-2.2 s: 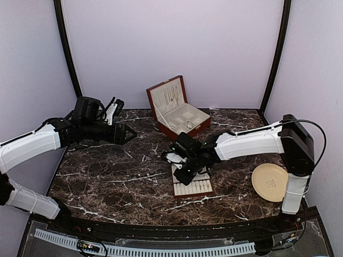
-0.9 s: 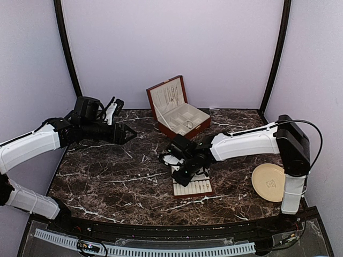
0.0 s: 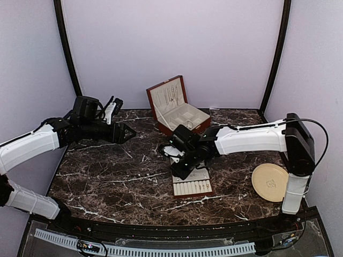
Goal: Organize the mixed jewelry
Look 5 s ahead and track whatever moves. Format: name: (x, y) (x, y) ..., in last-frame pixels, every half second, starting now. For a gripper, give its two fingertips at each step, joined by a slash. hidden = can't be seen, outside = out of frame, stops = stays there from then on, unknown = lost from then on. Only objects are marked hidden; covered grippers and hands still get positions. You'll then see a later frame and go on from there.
small stud earring: (148, 175) (148, 175) (148, 175) (148, 175) (148, 175) (148, 175) (152, 172) (157, 168) (163, 169) (169, 172) (172, 174)
robot's left gripper: (124, 132)/(135, 134) (124, 132)/(135, 134) (130, 156)/(139, 157) (133, 169)/(141, 172) (141, 170)/(148, 173) (146, 173)/(150, 175) (149, 173)/(150, 174) (153, 171)/(154, 171) (165, 172)/(165, 172) (169, 174)/(169, 174) (170, 176)/(170, 176)
robot's right gripper: (174, 175)/(177, 172) (174, 178)/(176, 177) (186, 164)/(190, 162) (190, 163)/(194, 161) (192, 165)/(196, 164) (191, 165)/(195, 164) (192, 165)/(196, 163) (190, 165)/(193, 163) (182, 170)/(186, 168) (179, 175)/(180, 175) (175, 177)/(176, 177)

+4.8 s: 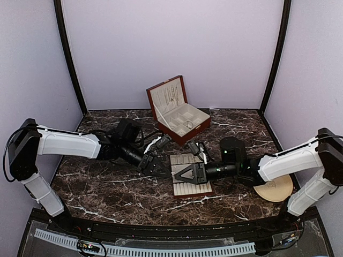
small stud earring: (173, 173) (172, 174) (173, 174) (173, 174) (182, 174) (184, 174) (184, 175) stops
robot's left gripper: (170, 176)/(170, 176) (170, 177)/(170, 177) (170, 178)/(170, 178) (170, 177)/(170, 178) (157, 151)/(162, 158) (146, 143)/(154, 150) (143, 140)/(152, 147) stops
robot's right gripper: (175, 177)/(177, 177) (174, 176)/(175, 176) (173, 175)/(174, 175) (174, 175)/(174, 175) (185, 174)/(185, 174) (187, 173)/(187, 173) (185, 174)/(185, 174) (184, 175)/(184, 175) stops

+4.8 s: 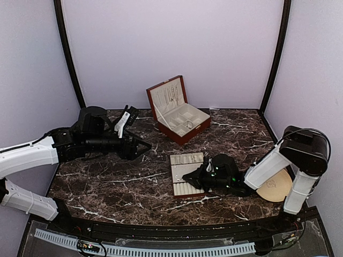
small stud earring: (182, 177) (182, 177) (182, 177) (185, 178) (188, 178) (191, 173) (191, 159) (191, 149) (190, 146) (190, 146) (187, 148)
robot's left gripper: (142, 140)/(151, 147) (141, 139)/(150, 146) (141, 139)/(150, 147) (141, 139)/(150, 147) (141, 139)/(150, 146) (141, 138)/(149, 145) (142, 135)/(149, 145) (177, 151)/(184, 163) (189, 144)/(193, 151) (192, 148)/(192, 148) (189, 154)/(189, 154)
robot's right gripper: (183, 177)/(184, 177) (184, 177)/(184, 177) (184, 176)/(184, 177) (186, 177)/(186, 177) (190, 177)/(190, 177) (194, 177)/(194, 177) (193, 163)/(193, 163) (193, 145)/(193, 145) (193, 145)/(193, 145) (193, 144)/(193, 144) (198, 142)/(199, 149)

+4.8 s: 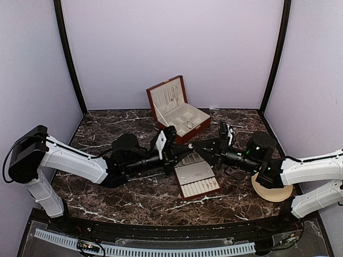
small stud earring: (190, 146) (183, 152) (182, 162) hidden hidden hidden (186, 168) (186, 177) stops
robot's left gripper: (192, 149)/(192, 149) (183, 155)/(183, 155) (179, 174)/(179, 174) (178, 177)/(178, 177) (178, 177)/(178, 177) (178, 173)/(176, 180) (161, 149)/(163, 158) (147, 130)/(153, 138) stops
robot's right gripper: (193, 143)/(193, 146) (197, 144)/(203, 147) (181, 162)/(186, 158) (176, 172)/(180, 168) (176, 173)/(178, 170) (179, 168)/(180, 167) (189, 168)/(191, 167) (188, 176)/(190, 175) stops

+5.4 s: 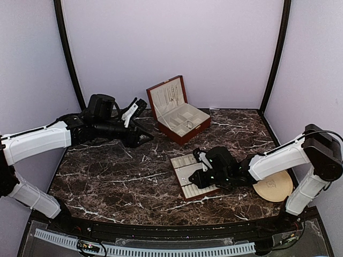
robot's left gripper: (147, 131)/(153, 138) (147, 131)/(153, 138) (147, 131)/(153, 138) (146, 130)/(153, 138) (146, 130)/(152, 137) (133, 128)/(142, 132) (121, 129)/(131, 132) (120, 126)/(129, 129) stops
robot's right gripper: (190, 179)/(192, 178) (189, 180)/(191, 179) (190, 180)/(192, 179) (192, 180)/(198, 178) (190, 177)/(195, 175) (167, 166)/(173, 164) (146, 170)/(150, 169) (140, 171)/(143, 170) (140, 170)/(143, 169) (140, 166)/(143, 165) (141, 165)/(143, 165)

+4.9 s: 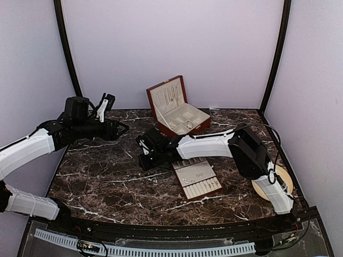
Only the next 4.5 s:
small stud earring: (139, 175) (139, 175) (139, 175) (139, 175) (139, 175) (139, 175) (143, 175) (152, 169) (168, 156) (187, 166)
robot's right gripper: (140, 165)/(143, 164) (142, 167)/(143, 166) (143, 166)/(143, 166) (142, 166)/(145, 164) (143, 167)/(146, 166) (141, 167)/(144, 165) (143, 169)/(145, 168) (146, 169)/(146, 168) (167, 151)/(167, 151) (189, 164)/(190, 164)

